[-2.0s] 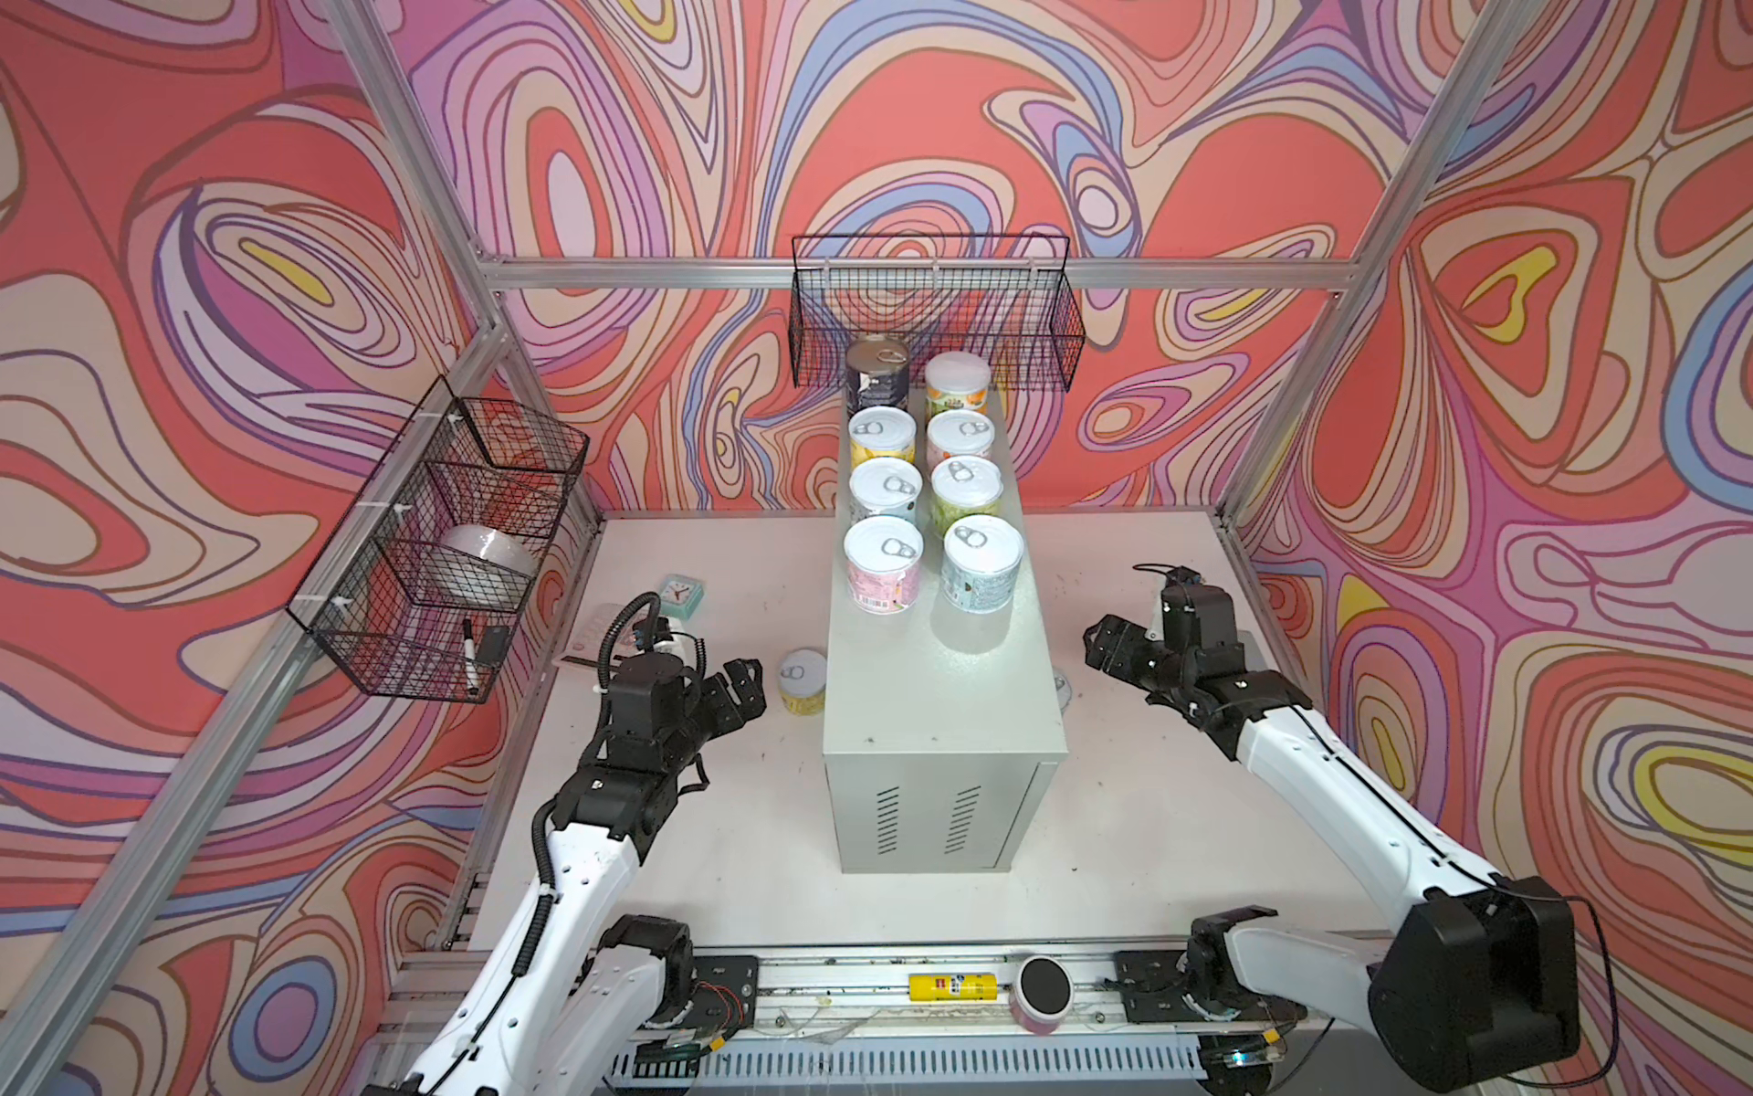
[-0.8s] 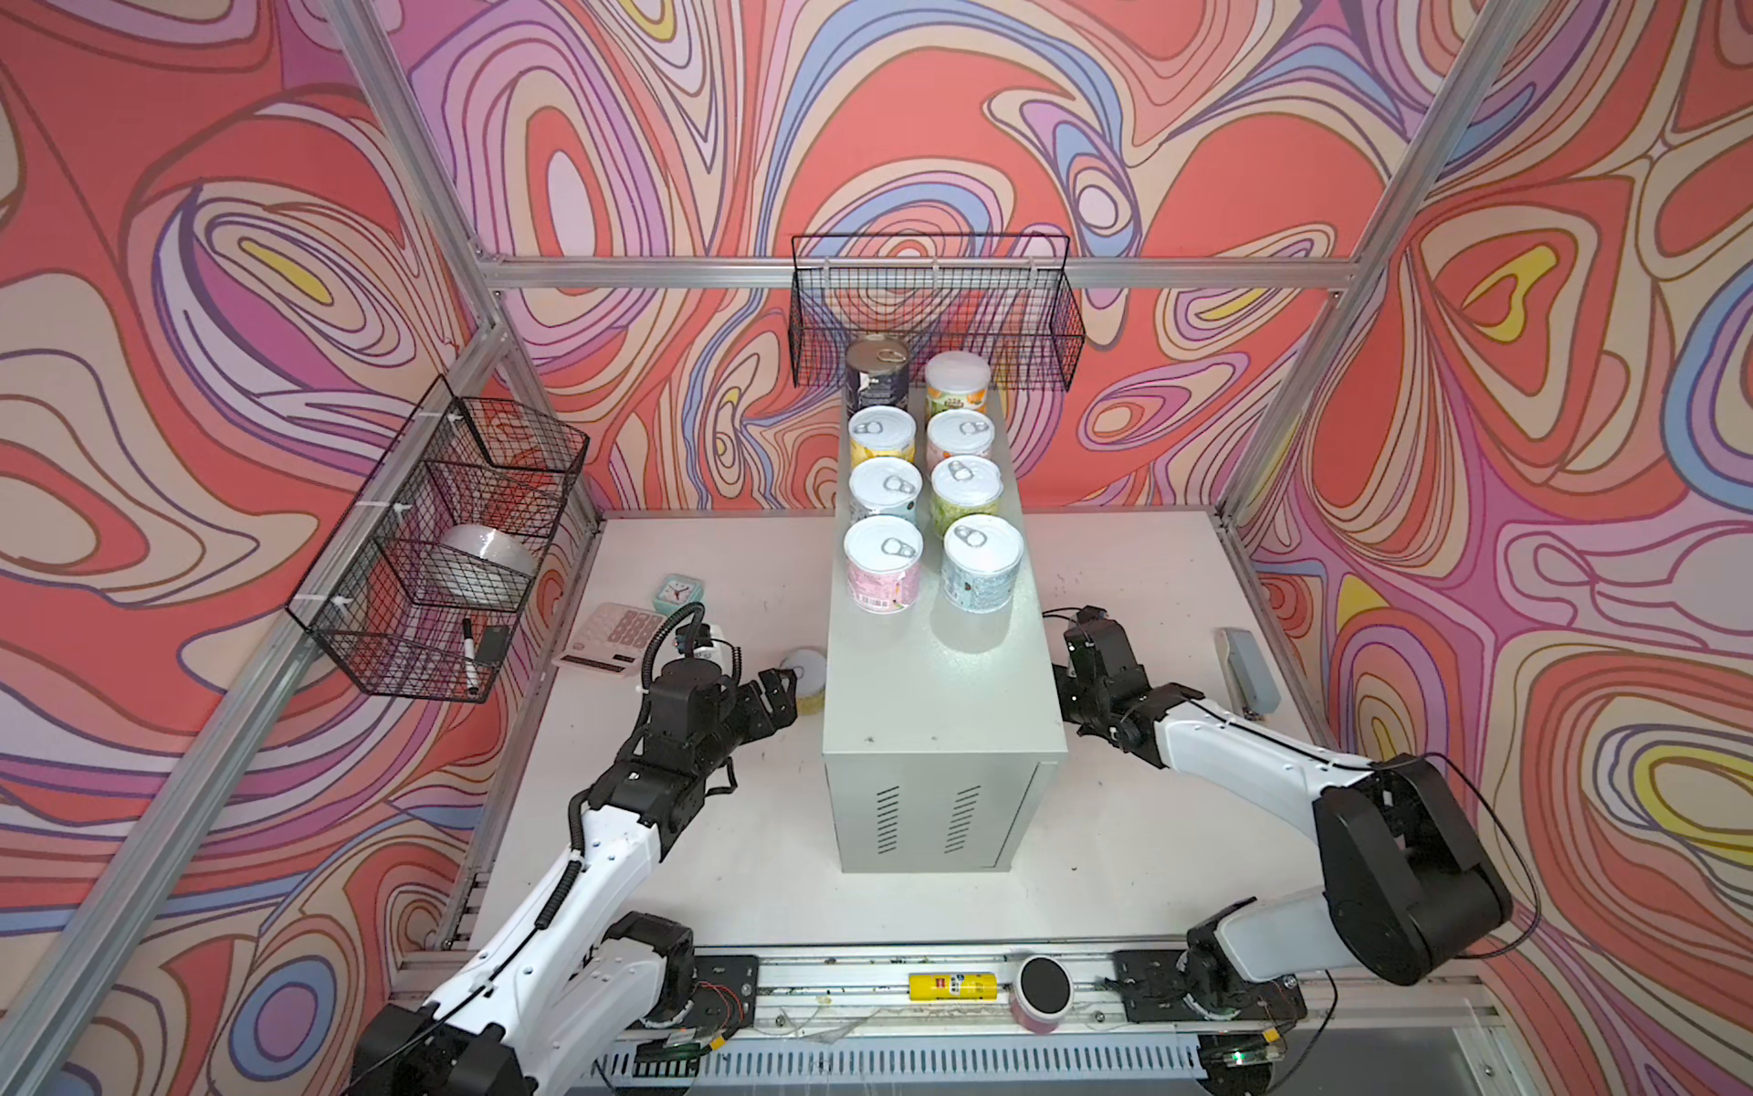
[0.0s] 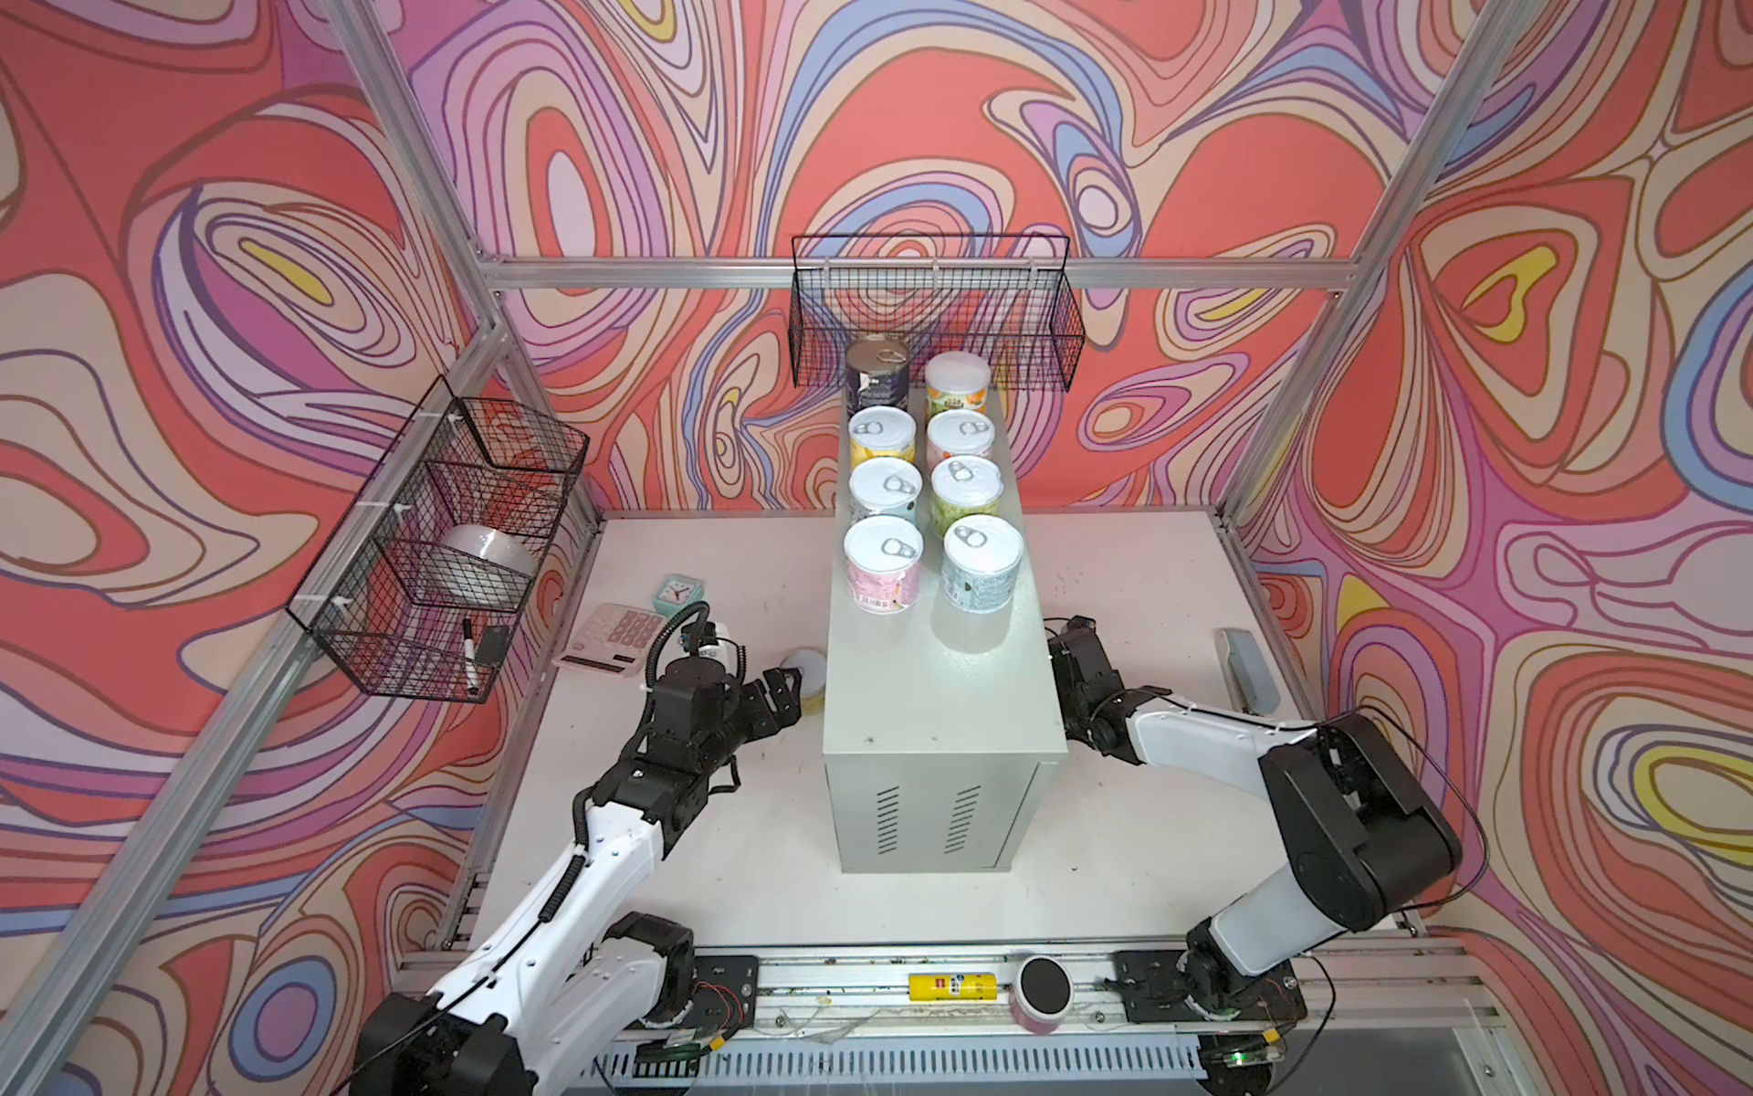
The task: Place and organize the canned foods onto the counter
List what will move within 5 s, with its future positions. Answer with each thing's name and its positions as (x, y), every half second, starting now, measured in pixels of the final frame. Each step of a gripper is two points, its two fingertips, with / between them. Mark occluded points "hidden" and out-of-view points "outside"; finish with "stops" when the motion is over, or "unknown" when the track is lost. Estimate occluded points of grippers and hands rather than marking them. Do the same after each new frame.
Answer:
orange can with white lid: hidden hidden hidden (1120, 619) (1142, 605) (1119, 607) (1053, 609) (1010, 626) stops
robot's right gripper: (1018, 689)/(1070, 701) (1026, 681)/(1074, 693) (1049, 687)/(1098, 699) (1095, 608)/(1153, 618) (1139, 569)/(1205, 571) (1097, 598)/(1156, 589) (1022, 608)/(1081, 584) (977, 635)/(1038, 599) (975, 637)/(1035, 601) (964, 639)/(1024, 603) (960, 632)/(1037, 588)

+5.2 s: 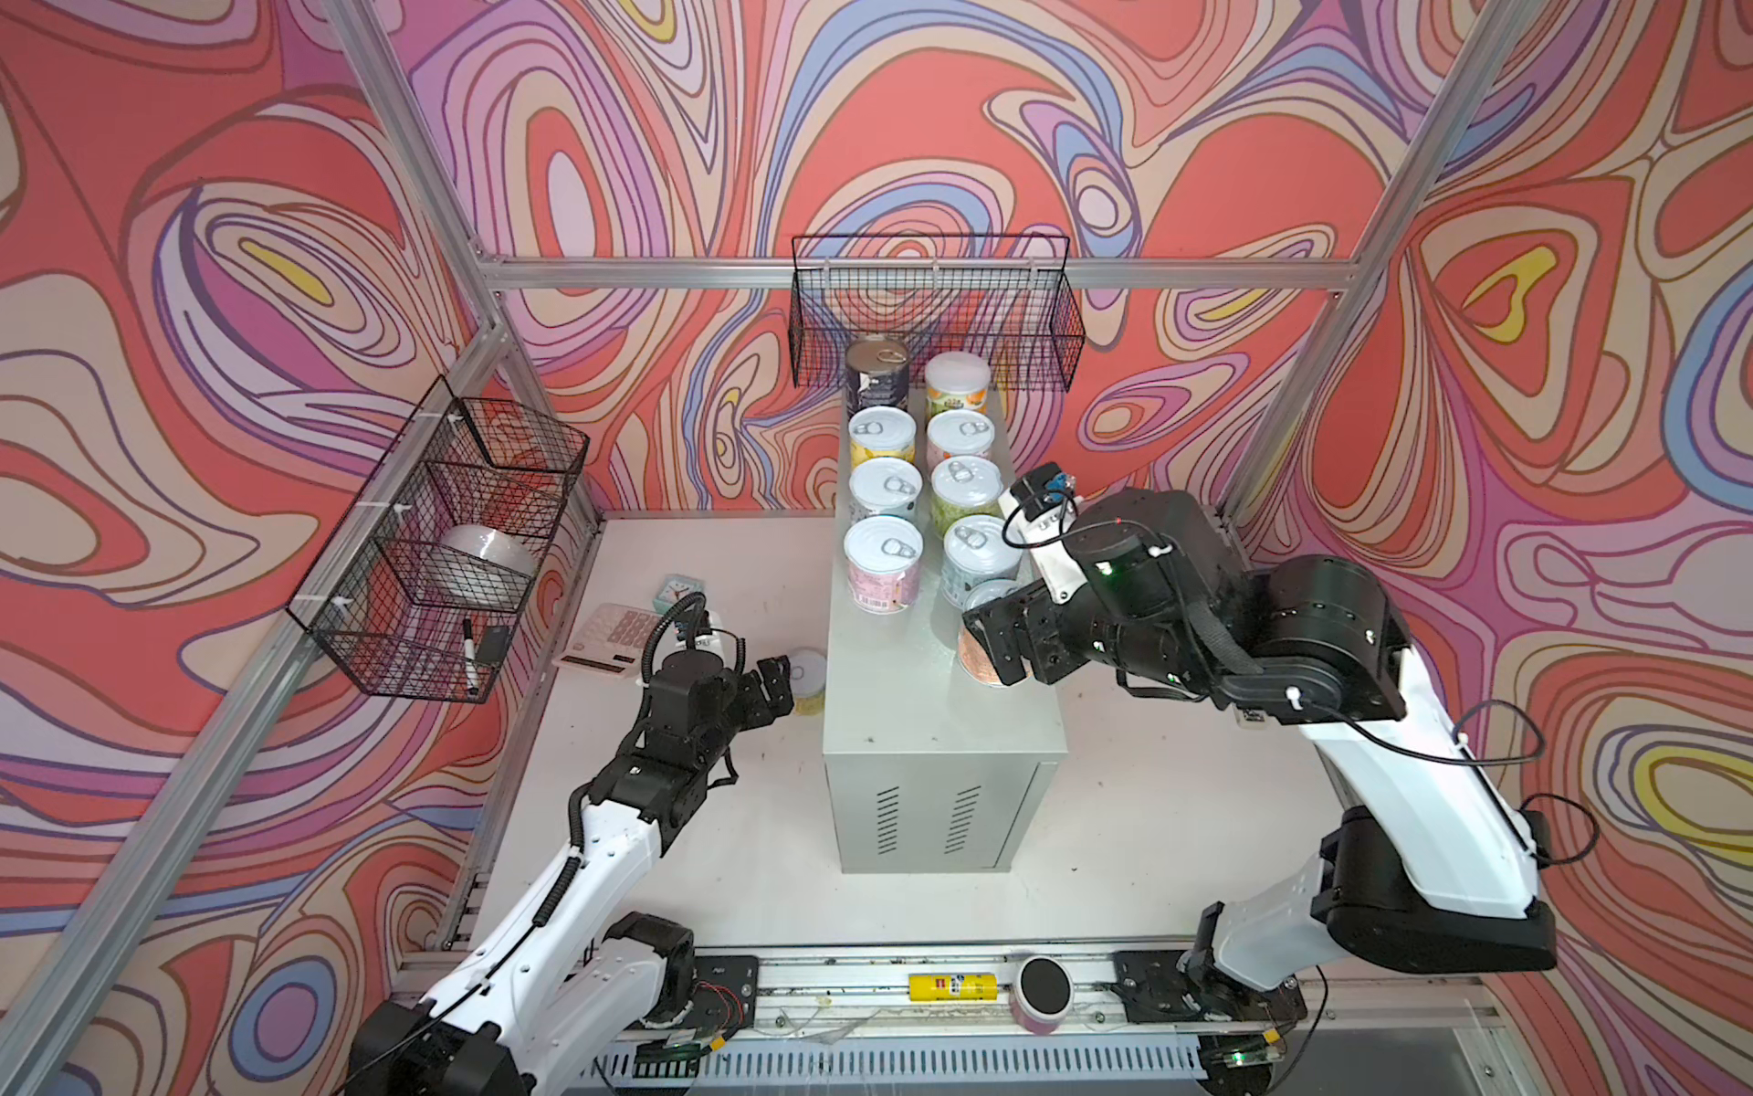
robot's left gripper: (728, 675)/(786, 661) (729, 675)/(788, 662) (727, 677)/(785, 664) (727, 678)/(785, 665) (726, 685)/(786, 671) (750, 705)/(810, 694) (771, 696)/(830, 689) (781, 683)/(831, 675) (766, 691)/(812, 682) (696, 657)/(751, 641) (643, 605)/(712, 593)
robot's right gripper: (970, 619)/(1049, 576) (1103, 569)/(1197, 550) (1082, 608)/(1177, 592) (1045, 612)/(1134, 594) (1099, 596)/(1189, 595) (1101, 577)/(1177, 591) (1088, 579)/(1161, 591) (1081, 590)/(1151, 602) (1072, 606)/(1138, 618) (1085, 641)/(1148, 659) (1089, 634)/(1150, 654)

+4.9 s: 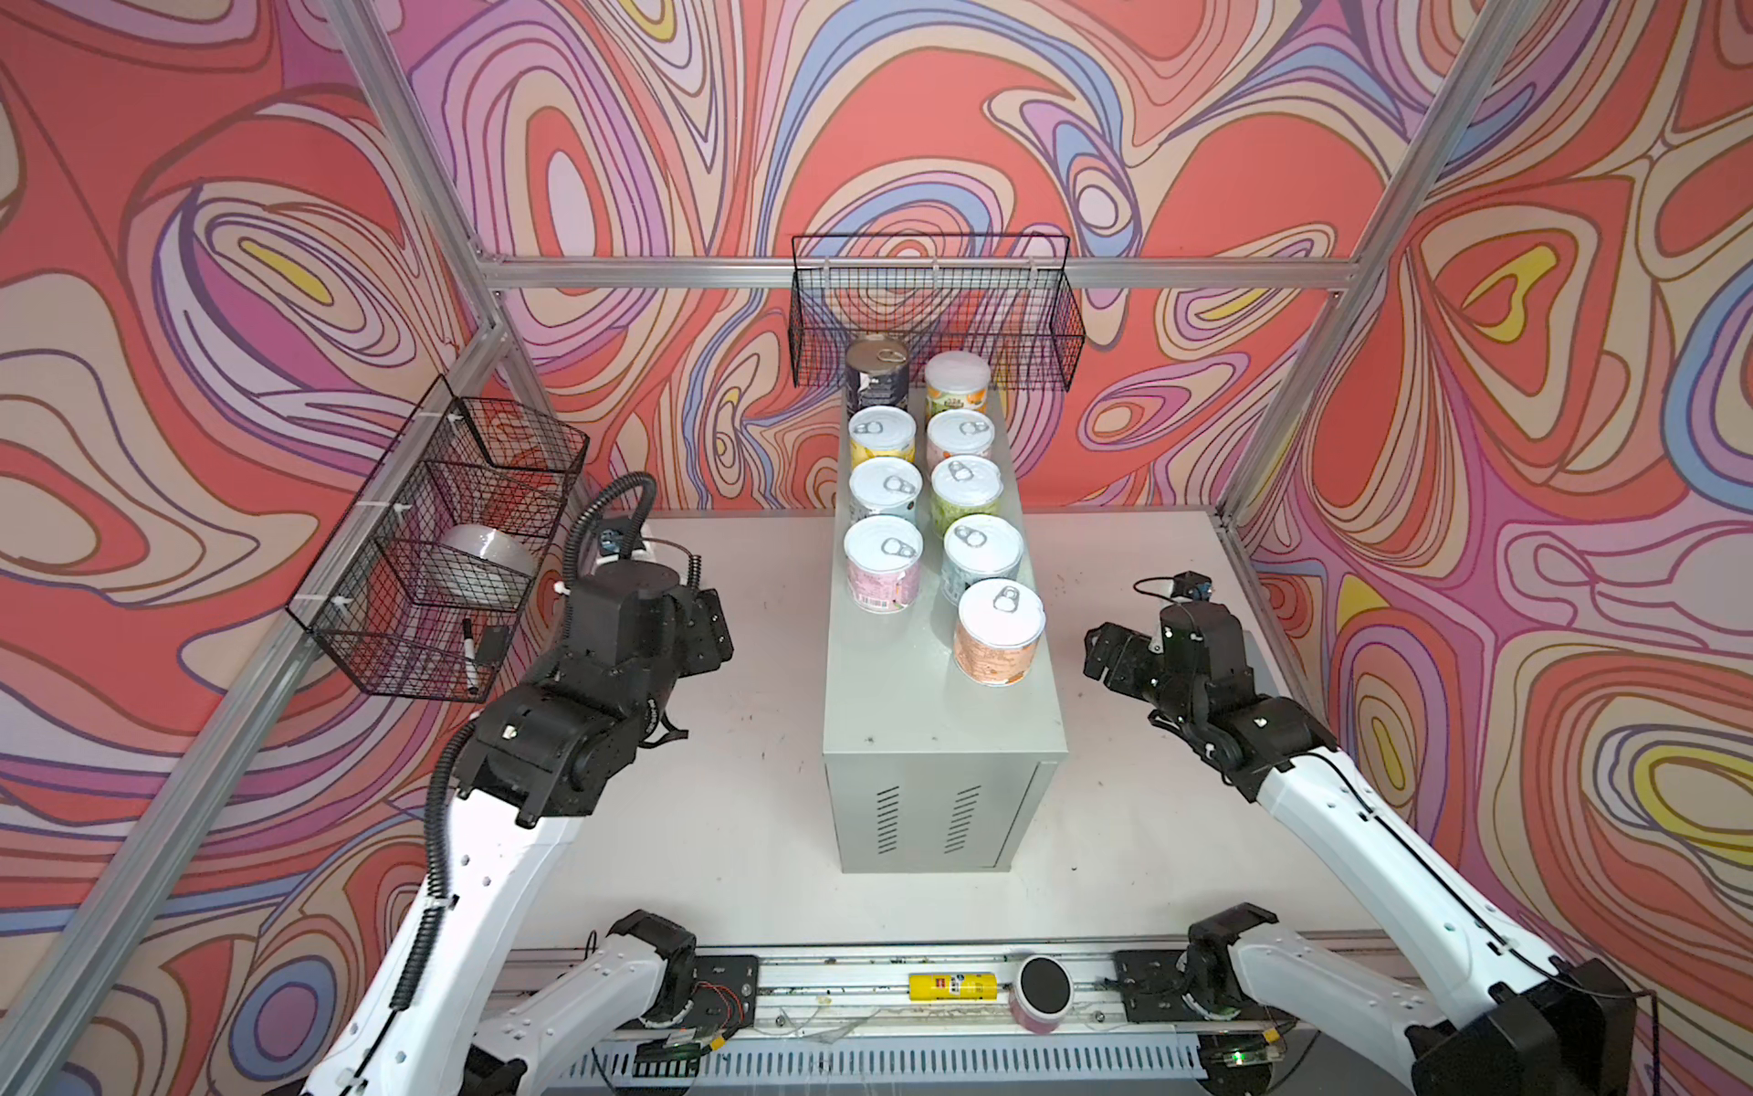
yellow can with white lid: hidden (742, 608) hidden hidden hidden hidden hidden hidden (890, 649) stops
robot's left gripper: (647, 612)/(714, 599) (667, 592)/(740, 593) (816, 600)/(883, 630) (855, 605)/(920, 640) (869, 619)/(933, 656) (871, 623)/(934, 661) (868, 618)/(945, 664) (846, 584)/(934, 636) (715, 558)/(817, 597) (682, 572)/(784, 591) (715, 583)/(804, 596)
robot's right gripper: (1089, 636)/(1151, 656) (1085, 629)/(1145, 649) (1086, 628)/(1147, 648) (1089, 627)/(1150, 648) (1088, 628)/(1149, 648) (1086, 630)/(1146, 650) (1082, 630)/(1142, 650) (1085, 612)/(1146, 629) (1104, 562)/(1172, 569) (1067, 581)/(1139, 574) (1050, 580)/(1122, 570)

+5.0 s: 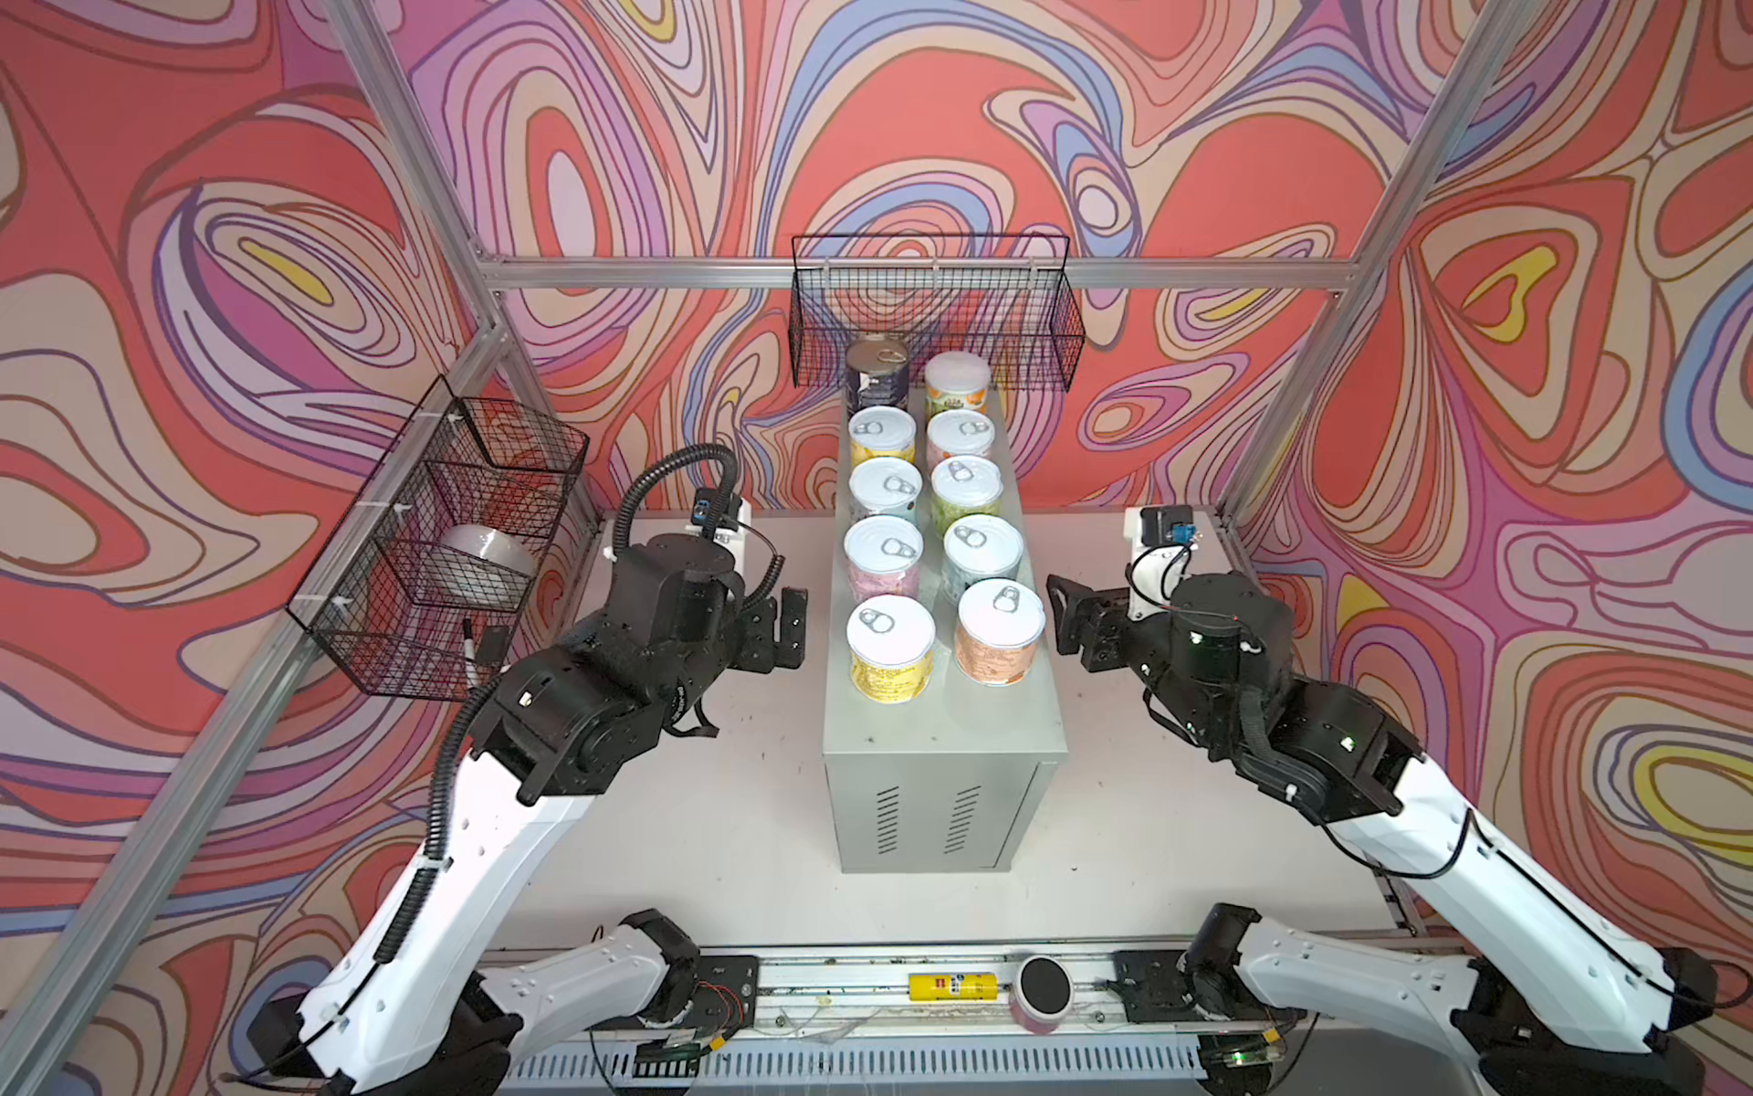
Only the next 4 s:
robot's left gripper: (715, 583)/(804, 596) (716, 596)/(798, 601) (715, 610)/(793, 612) (681, 618)/(755, 605) (654, 622)/(723, 604) (634, 650)/(705, 636) (660, 679)/(726, 671) stops
robot's right gripper: (1050, 580)/(1122, 570) (1037, 583)/(1108, 572) (1027, 582)/(1099, 571) (1154, 528)/(1225, 542) (1122, 549)/(1185, 566) (1099, 592)/(1162, 604) (1102, 600)/(1167, 605) (1117, 657)/(1180, 664) (1111, 635)/(1172, 642)

